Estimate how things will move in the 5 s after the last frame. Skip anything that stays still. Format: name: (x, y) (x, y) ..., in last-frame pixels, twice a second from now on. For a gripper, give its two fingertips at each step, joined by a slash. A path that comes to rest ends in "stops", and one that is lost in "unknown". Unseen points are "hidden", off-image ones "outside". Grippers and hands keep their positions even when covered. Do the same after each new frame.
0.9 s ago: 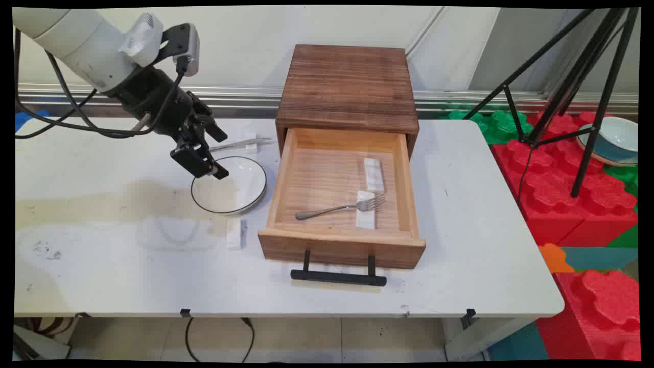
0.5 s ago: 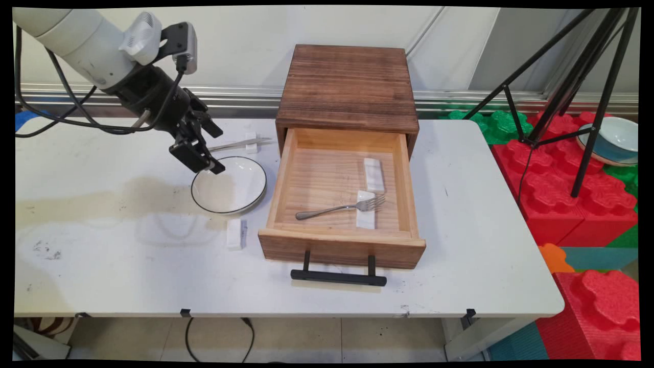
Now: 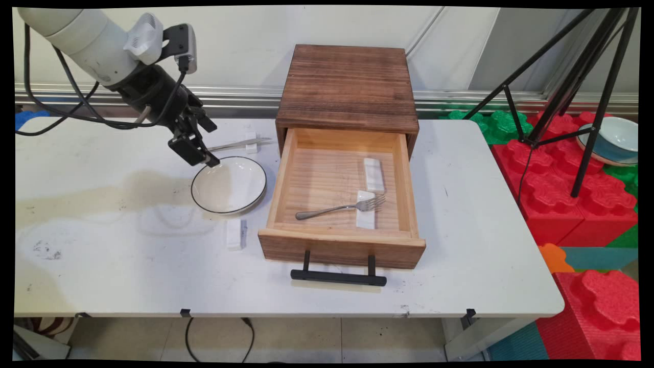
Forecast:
black robot gripper: (215, 164)/(213, 129) (213, 149)/(210, 117) (212, 136)/(208, 106) (216, 133)/(212, 105) (219, 140)/(216, 112) (221, 146)/(220, 120) (224, 151)/(223, 126) (226, 154)/(226, 130) (227, 154)/(227, 134) (228, 151)/(228, 140) (228, 147)/(228, 142)

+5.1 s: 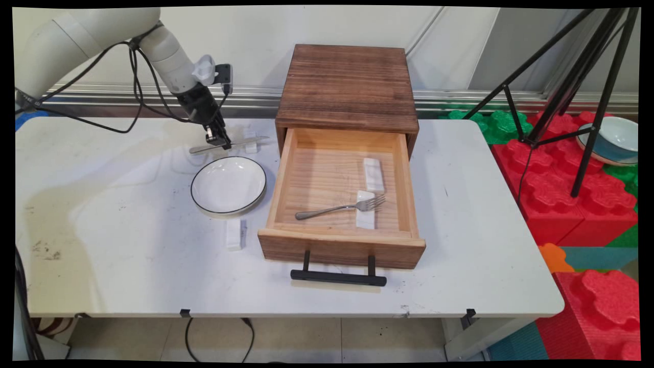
silver table knife: (229, 144) (218, 141) (215, 137) (220, 129) (235, 120) (265, 108) (302, 103) (330, 113) (350, 133) (354, 151) (353, 163)
black robot gripper: (227, 146)/(227, 141) (216, 144)/(216, 139) (213, 140)/(213, 134) (217, 133)/(217, 128) (231, 125)/(231, 119) (261, 114)/(261, 108) (296, 109)/(297, 103) (325, 119)/(325, 113) (347, 138)/(346, 132) (353, 155)/(352, 149) (349, 167)/(348, 162)

